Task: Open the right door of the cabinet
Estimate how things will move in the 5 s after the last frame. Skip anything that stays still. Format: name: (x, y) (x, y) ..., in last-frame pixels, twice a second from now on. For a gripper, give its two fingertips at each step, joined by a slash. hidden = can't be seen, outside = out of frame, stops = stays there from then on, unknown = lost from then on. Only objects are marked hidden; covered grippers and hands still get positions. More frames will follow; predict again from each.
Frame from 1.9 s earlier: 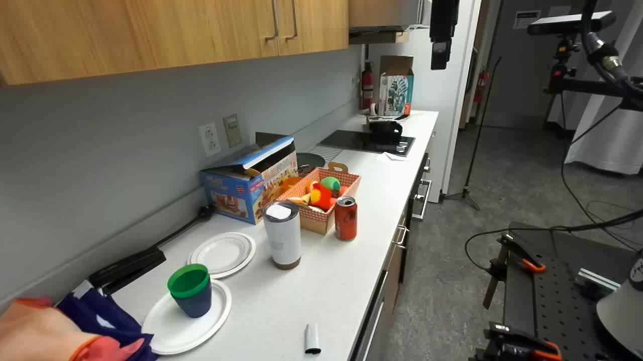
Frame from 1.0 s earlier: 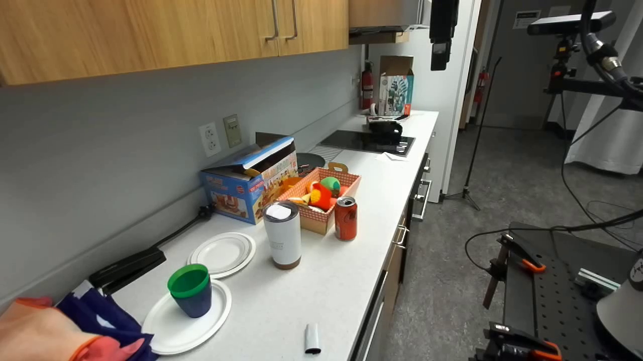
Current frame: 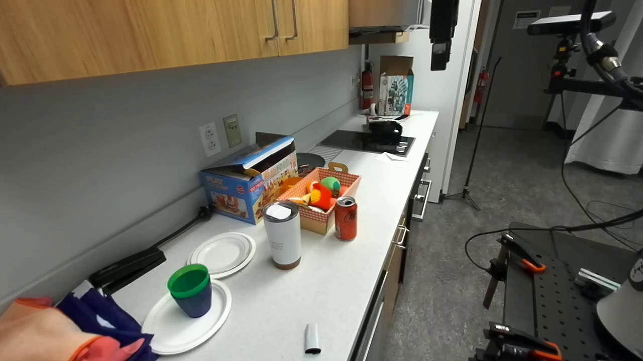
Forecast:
gripper: (443, 62)/(438, 70) (443, 62)/(438, 70) (443, 62)/(438, 70) (443, 62)/(438, 70) (413, 30)/(398, 37) outside outside (323, 2)/(296, 8) (323, 3)/(296, 10) outside/(291, 3) (319, 3)/(290, 10)

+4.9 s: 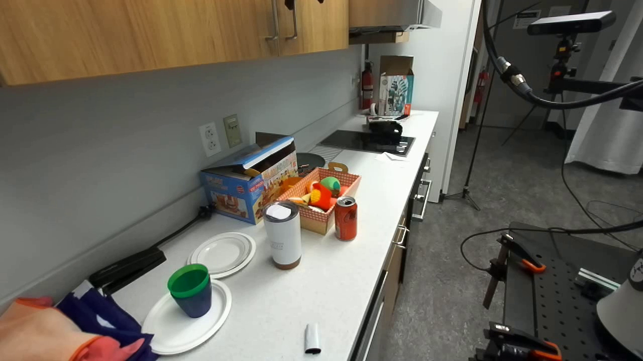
wooden cabinet door with metal handle: (313, 26) (315, 26) (316, 26) (325, 26) (337, 26) (355, 25) (362, 25) (364, 25) (365, 25) (368, 25) (375, 24)
gripper: outside/(290, 6) (320, 3)/(290, 11) (334, 3)/(302, 11) (357, 5)/(322, 10) (381, 8)/(345, 8) (406, 9)/(371, 5) (417, 9)/(384, 4) (421, 8)/(389, 4) (418, 8)/(386, 4) (421, 32)/(393, 27) (433, 30)/(404, 26)

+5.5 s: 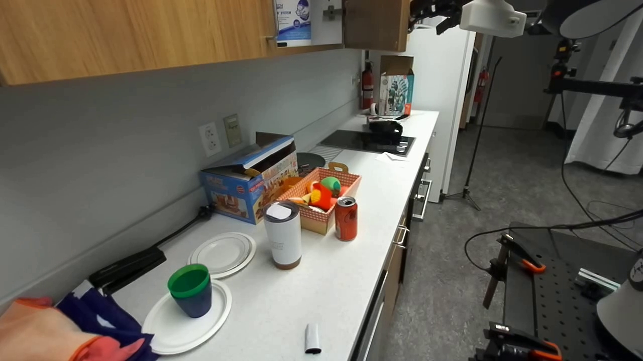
wooden cabinet door with metal handle: (376, 24) (381, 24) (392, 24) (406, 24) stops
gripper: (436, 30)/(407, 25) (443, 31)/(416, 25) (468, 38)/(440, 32) (528, 50)/(492, 49) (525, 48)/(491, 47) (518, 33)/(487, 32) (511, 18)/(485, 17) (506, 8)/(484, 5) (506, 1)/outside outside outside

